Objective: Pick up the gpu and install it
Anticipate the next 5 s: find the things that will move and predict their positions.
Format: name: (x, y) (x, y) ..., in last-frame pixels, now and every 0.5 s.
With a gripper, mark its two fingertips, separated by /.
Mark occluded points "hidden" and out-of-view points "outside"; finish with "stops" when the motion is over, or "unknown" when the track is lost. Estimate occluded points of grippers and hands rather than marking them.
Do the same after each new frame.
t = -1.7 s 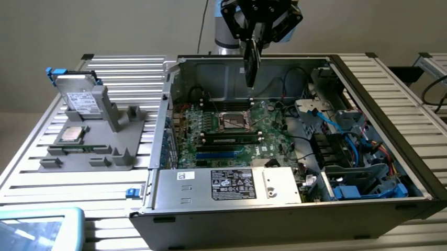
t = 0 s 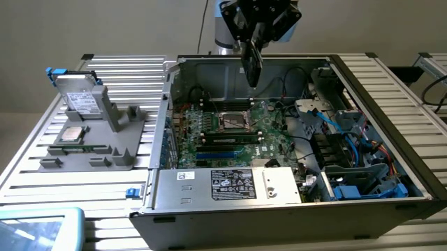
graphics card with black cooler: (251, 58) (250, 58) (249, 57) (248, 57) (247, 56) (245, 56) (244, 56) (242, 56) stops

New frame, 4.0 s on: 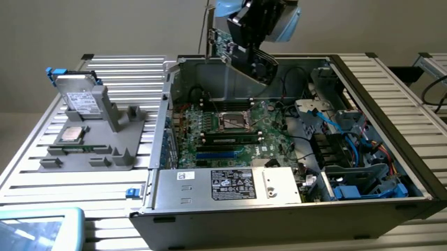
graphics card with black cooler: (241, 56) (240, 57) (240, 58) (239, 58) (239, 59) (238, 60) (238, 61) (238, 62) (240, 64) stops
gripper: (249, 57)/(244, 61) (249, 58)/(244, 62) (249, 58)/(245, 62) (248, 59)/(245, 63) (248, 59)/(245, 64) (247, 60)/(246, 65) (247, 61)/(246, 66) (247, 61)/(247, 66) stops

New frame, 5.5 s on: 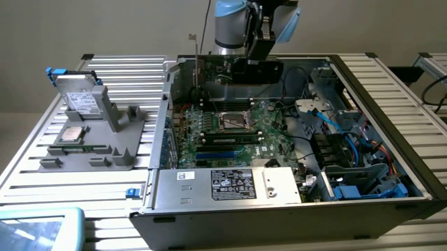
graphics card with black cooler: (239, 70) (238, 73) (236, 76) (234, 78) (232, 81) (230, 83) (229, 84) (228, 87) (227, 91) (226, 94) (226, 98)
gripper: (247, 68)/(248, 73) (246, 71)/(247, 77) (246, 73)/(247, 78) (246, 75)/(247, 81) (243, 77)/(244, 83) (238, 79)/(239, 85) (238, 81)/(239, 87) (236, 84)/(237, 89) (236, 88)/(237, 93) (235, 91)/(236, 97) (235, 95)/(236, 101)

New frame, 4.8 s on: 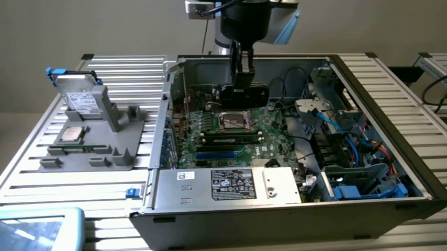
graphics card with black cooler: (226, 96) (226, 101) (225, 105) (224, 109) (222, 112) (221, 115) (220, 119) (219, 122) (219, 125) (218, 128) (218, 131)
gripper: (235, 94)/(236, 99) (235, 98)/(236, 103) (235, 103)/(236, 108) (234, 105)/(234, 111) (231, 108)/(232, 114) (229, 112)/(230, 117) (228, 115)/(229, 121) (228, 118)/(229, 124) (228, 121)/(228, 127) (228, 124)/(228, 130) (227, 126)/(228, 132)

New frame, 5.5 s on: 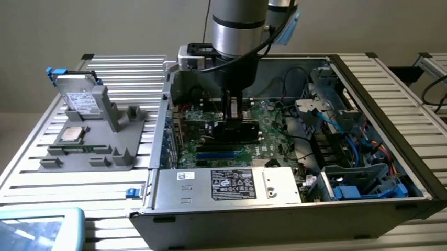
graphics card with black cooler: (217, 132) (217, 134) (216, 135) (215, 135) (215, 135) (214, 137) (214, 138) stops
gripper: (227, 127)/(227, 133) (226, 129)/(227, 135) (225, 129)/(226, 135) (225, 129)/(225, 135) (225, 131)/(225, 137) (224, 133)/(224, 139) (223, 134)/(224, 140) (223, 135)/(223, 141) stops

